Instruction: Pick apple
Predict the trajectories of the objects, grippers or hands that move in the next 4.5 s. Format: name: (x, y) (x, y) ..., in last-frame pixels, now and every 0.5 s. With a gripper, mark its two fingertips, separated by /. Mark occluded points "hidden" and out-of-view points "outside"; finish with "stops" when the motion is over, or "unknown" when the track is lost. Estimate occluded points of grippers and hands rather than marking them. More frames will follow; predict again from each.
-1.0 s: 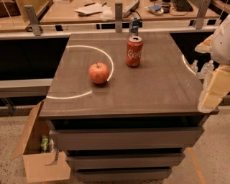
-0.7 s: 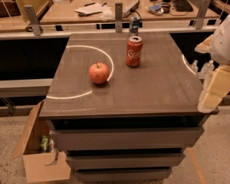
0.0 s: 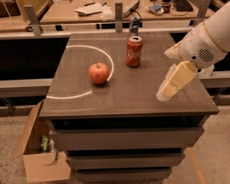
robot gripper: (161, 97)/(166, 53) (142, 93)/(151, 53) (134, 91)/(144, 52) (128, 95)/(140, 57) (120, 98)/(134, 60) (113, 95)/(126, 60) (106, 92)/(119, 59) (101, 88)/(111, 59) (96, 79)/(102, 62) (95, 78)/(101, 61)

